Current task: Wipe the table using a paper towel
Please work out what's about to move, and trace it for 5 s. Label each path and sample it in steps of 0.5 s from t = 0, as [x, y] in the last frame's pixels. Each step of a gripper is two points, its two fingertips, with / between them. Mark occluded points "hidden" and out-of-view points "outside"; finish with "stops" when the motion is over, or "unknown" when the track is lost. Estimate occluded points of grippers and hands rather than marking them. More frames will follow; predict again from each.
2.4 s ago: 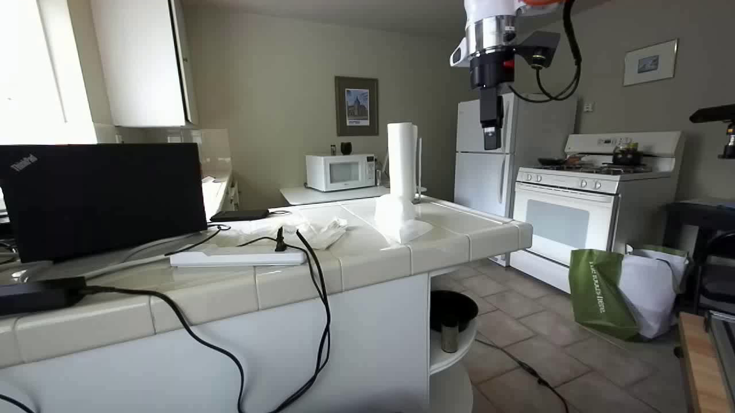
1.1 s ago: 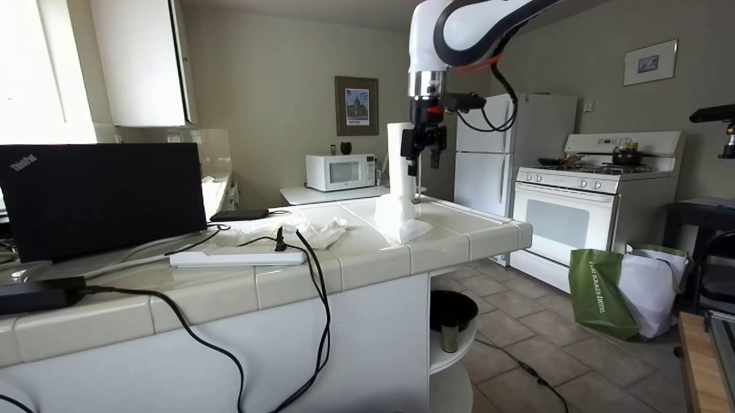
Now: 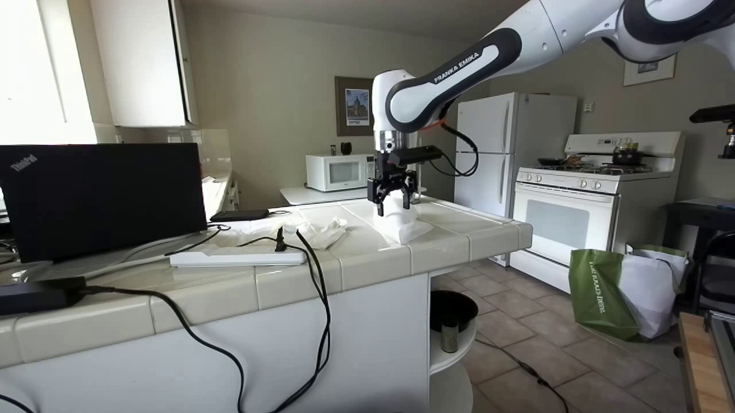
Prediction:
white paper towel sheet: [397, 219] [399, 219] [397, 206] [402, 183] [421, 197] [435, 209] [439, 215] [438, 214] [430, 211] [434, 208] [450, 205]
gripper: [406, 208]/[382, 216] [401, 221]/[390, 225] [390, 197]/[390, 197] [398, 157]/[398, 157] [424, 179]/[424, 179] [444, 213]/[444, 213] [453, 215]/[453, 215] [451, 215]/[451, 215] [439, 215]/[439, 215] [438, 212]/[438, 212] [456, 209]/[456, 210]

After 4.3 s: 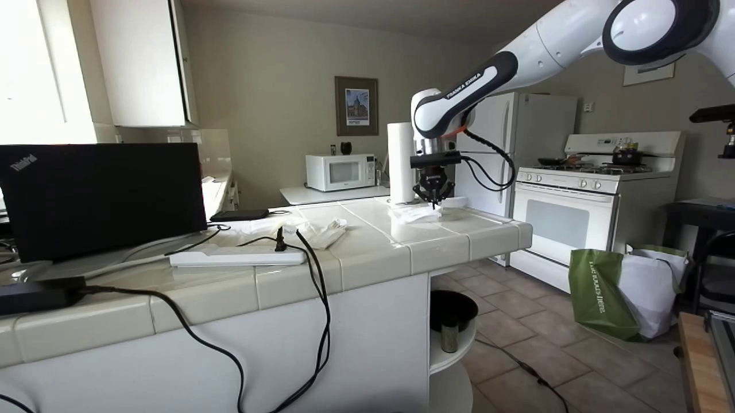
white paper towel sheet: [426, 210] [443, 206] [452, 203] [449, 202] [443, 201] [424, 202] [404, 207] [410, 210] [428, 210] [435, 211] [443, 212]
gripper: [437, 214]/[437, 214] [445, 210]/[445, 210] [463, 209]/[462, 209] [454, 206]/[454, 206] [453, 207]/[452, 207] [433, 207]/[433, 207] [413, 209]/[413, 209] [422, 213]/[421, 213] [445, 210]/[444, 210] [471, 210]/[471, 211] [473, 214]/[473, 214]

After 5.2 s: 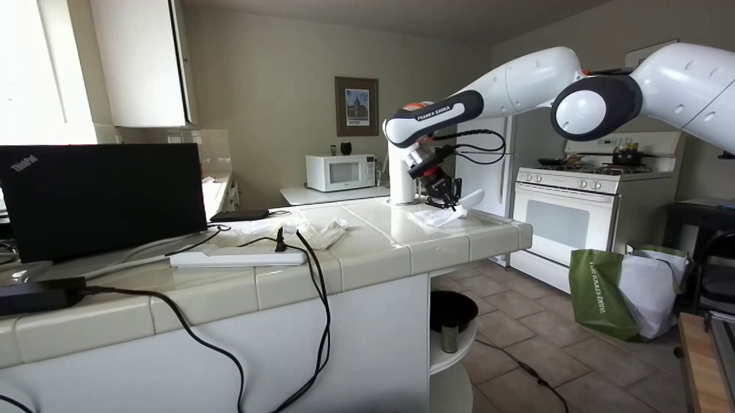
white paper towel sheet: [446, 212] [413, 215] [413, 218] [434, 216] [454, 215] [467, 214] [446, 216] [414, 218] [383, 217] [358, 208] [340, 200]
gripper: [461, 215]/[461, 215] [426, 218]/[426, 218] [432, 220]/[432, 220] [465, 217]/[465, 218] [490, 216]/[490, 216] [489, 218]/[488, 218] [464, 223]/[464, 223] [436, 223]/[435, 224] [404, 220]/[404, 220] [374, 209]/[373, 209] [348, 189]/[348, 189]

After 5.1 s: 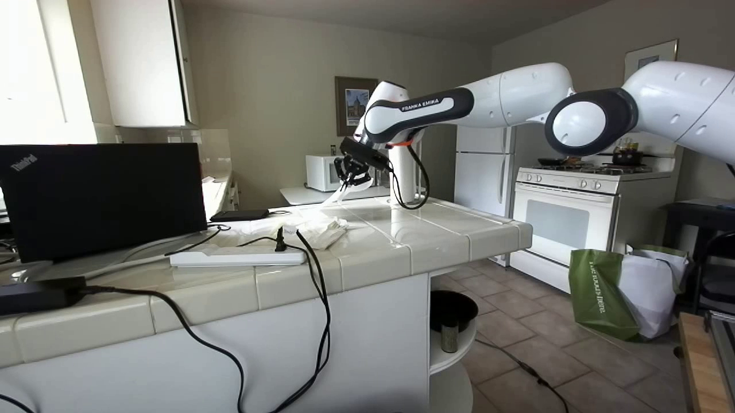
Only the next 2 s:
gripper: [343, 192]/[343, 192] [344, 206]/[335, 202] [392, 190]/[367, 186] [429, 172]/[402, 177] [443, 160]/[422, 166]

